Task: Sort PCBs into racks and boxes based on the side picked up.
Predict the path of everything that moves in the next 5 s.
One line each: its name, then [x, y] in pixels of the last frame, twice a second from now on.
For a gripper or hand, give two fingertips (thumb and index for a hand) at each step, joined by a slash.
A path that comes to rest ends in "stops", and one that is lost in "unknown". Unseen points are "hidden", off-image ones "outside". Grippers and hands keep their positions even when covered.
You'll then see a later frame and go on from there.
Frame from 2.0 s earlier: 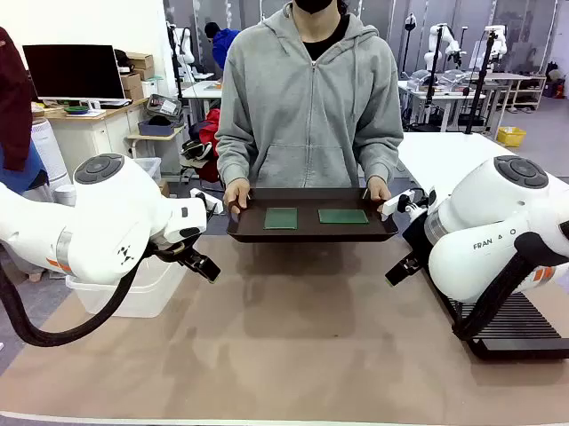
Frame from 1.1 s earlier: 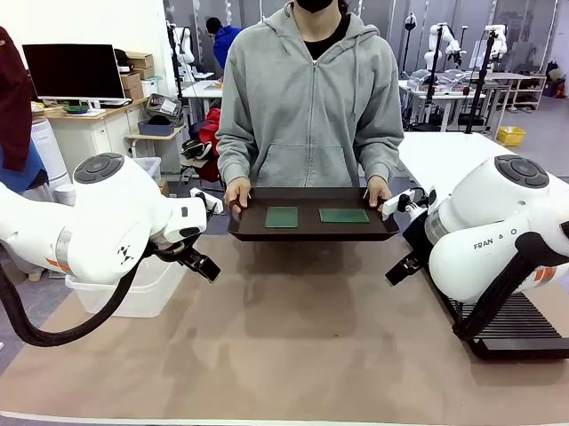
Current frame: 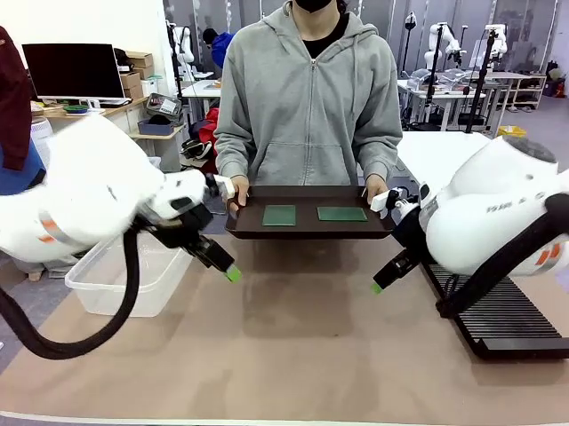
robot's left gripper: [235, 279]/[213, 265] [194, 245]/[188, 232] [170, 208]/[162, 185] [141, 179]/[128, 156] [129, 169]/[117, 148] [129, 170]/[117, 149] [112, 161]/[108, 141] [112, 158]/[108, 139] stops
robot's right gripper: [401, 271]/[375, 289] [423, 243]/[403, 257] [466, 201]/[449, 213] [511, 160]/[496, 178] [522, 153]/[508, 172] [522, 154]/[507, 172] [549, 146]/[539, 164] outside outside stops

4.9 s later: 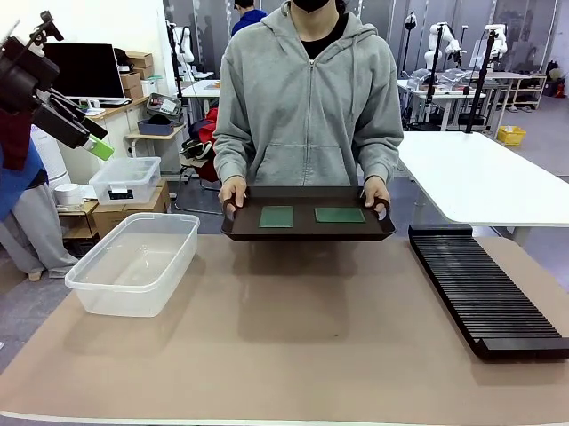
green circuit board: [276, 217] [274, 215] [271, 213] [247, 180] [219, 153] [203, 150] [208, 154] [212, 157] [219, 162] [222, 164] [223, 165]
green circuit board: [340, 215] [337, 212] [335, 208] [338, 207] [341, 204] [340, 203] [339, 205] stops
hand on the left: [239, 206]/[232, 210] [258, 204]/[240, 210] [277, 202]/[248, 210] [254, 173]/[234, 180] [223, 147]/[210, 155] [209, 143]/[193, 153] [214, 146]/[197, 154] [219, 149]/[200, 155] [223, 152]/[205, 157] stops
hand on the right: [369, 206]/[377, 210] [366, 202]/[375, 206] [363, 198]/[372, 202] [367, 197]/[377, 201] [370, 195]/[381, 199] [369, 193]/[380, 197] [369, 195]/[380, 199] stops

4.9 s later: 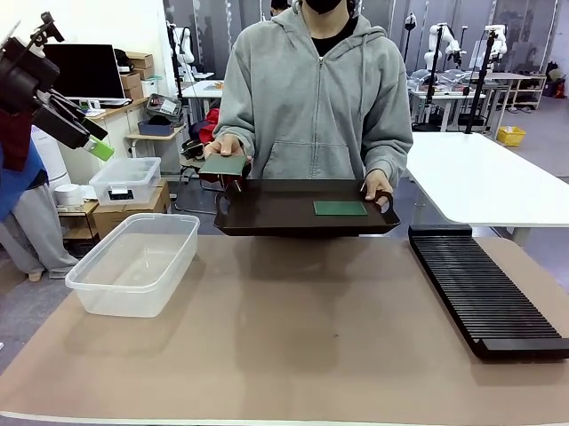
green circuit board: [223, 165] [222, 164] [222, 165] [223, 165] [222, 165] [219, 167] [216, 167] [215, 167] [213, 161] [212, 160] [210, 157]
hand on the left: [226, 155]/[208, 160] [224, 155]/[207, 159] [225, 155]/[207, 160] [226, 156]/[208, 160] [225, 155]/[207, 160] [223, 157]/[205, 160] [222, 157]/[204, 161] [221, 157]/[204, 161] [220, 153]/[203, 149] stops
robot's left gripper: [108, 156]/[104, 137] [119, 170]/[105, 164] [152, 155]/[136, 176] [171, 153]/[155, 176] [179, 157]/[163, 186] [201, 145]/[194, 183] [208, 143]/[204, 182] [214, 162]/[214, 170] [211, 158]/[211, 165] [210, 162]/[210, 163] [209, 160]/[209, 161]

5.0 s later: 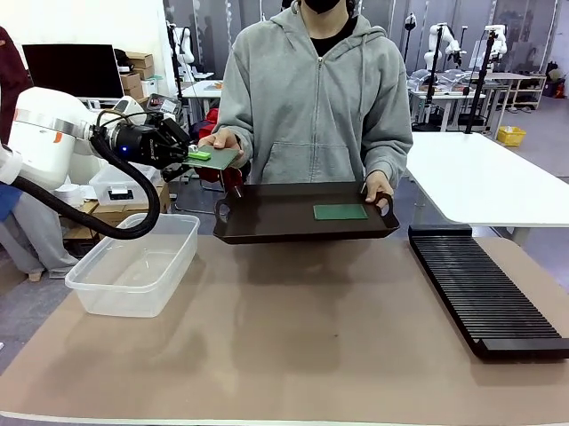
dark brown tray: [305, 212] [305, 210] [305, 207] [303, 203] [306, 204] [314, 202] [318, 201] [319, 201] stops
green circuit board: [210, 157] [211, 158] [212, 159] [212, 159] [208, 164] [173, 175] [147, 199] [146, 231] [151, 249] [153, 257] [151, 263]
green circuit board: [340, 212] [340, 209] [339, 206] [337, 202] [341, 203] [348, 203] [352, 203] stops
hand on the left: [219, 147]/[200, 146] [221, 147]/[203, 146] [224, 162]/[209, 164] [227, 194]/[220, 200] [233, 194]/[225, 200] [241, 192]/[234, 198] [246, 192]/[238, 197] stops
hand on the right: [370, 201]/[380, 205] [370, 199]/[382, 203] [369, 196]/[380, 200] [366, 192]/[377, 196] [371, 193]/[381, 197] [378, 194]/[389, 198] [382, 194]/[393, 198] stops
robot's left gripper: [209, 160]/[209, 161] [210, 162]/[210, 163] [210, 162]/[210, 163] [210, 162]/[210, 163] [208, 165]/[208, 166] [168, 178]/[167, 179] [140, 199]/[140, 200] [142, 239]/[142, 239] [149, 257]/[149, 257] [151, 261]/[150, 262] [149, 271]/[149, 271]

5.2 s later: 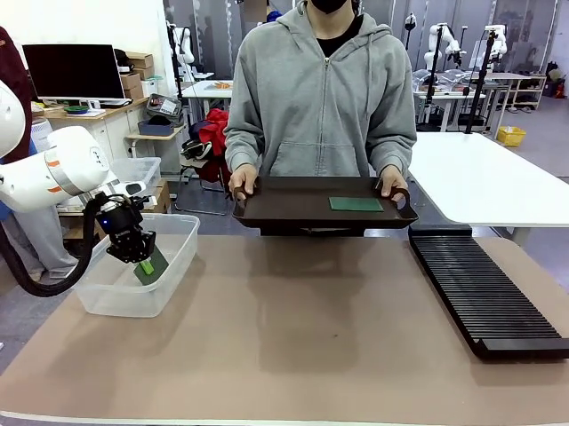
green circuit board: [150, 265] [148, 270] [149, 280] stops
robot's left gripper: [151, 273]/[146, 275] [154, 263]/[137, 268] [156, 252]/[129, 260] [156, 244]/[127, 250] [157, 241]/[128, 247] [157, 241]/[128, 246] [130, 211]/[109, 212] [98, 155]/[96, 157] [75, 120]/[82, 119] [92, 133]/[103, 127] [91, 133]/[103, 127]

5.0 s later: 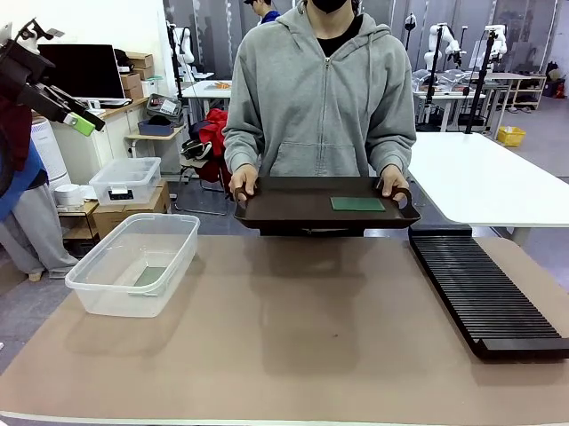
dark brown tray: [325, 203] [325, 203] [326, 204] [325, 203] [325, 202] [322, 198] [321, 197] [303, 201] [284, 208] [278, 212] [285, 208]
green circuit board: [357, 204] [357, 204] [359, 205] [359, 204] [358, 203] [355, 199] [353, 194] [357, 141] [407, 150] [396, 157] [401, 152]
hand on the left: [250, 193]/[243, 199] [250, 193]/[243, 199] [251, 194]/[244, 200] [251, 194]/[243, 199] [251, 193]/[243, 198] [250, 191]/[242, 195] [251, 187]/[243, 192] [237, 188]/[228, 192] [222, 191]/[212, 195] [217, 196]/[207, 200] [222, 193]/[212, 197]
hand on the right: [386, 195]/[397, 199] [386, 195]/[397, 199] [387, 196]/[398, 200] [386, 195]/[398, 198] [386, 194]/[397, 197] [374, 179]/[405, 187] [360, 185]/[362, 192] [368, 136]/[363, 136] [409, 146]/[419, 154] [394, 152]/[406, 159] [397, 146]/[410, 154]
robot's left gripper: [91, 133]/[103, 127] [91, 133]/[103, 126] [89, 128]/[95, 122] [88, 123]/[93, 116] [92, 125]/[96, 113] stops

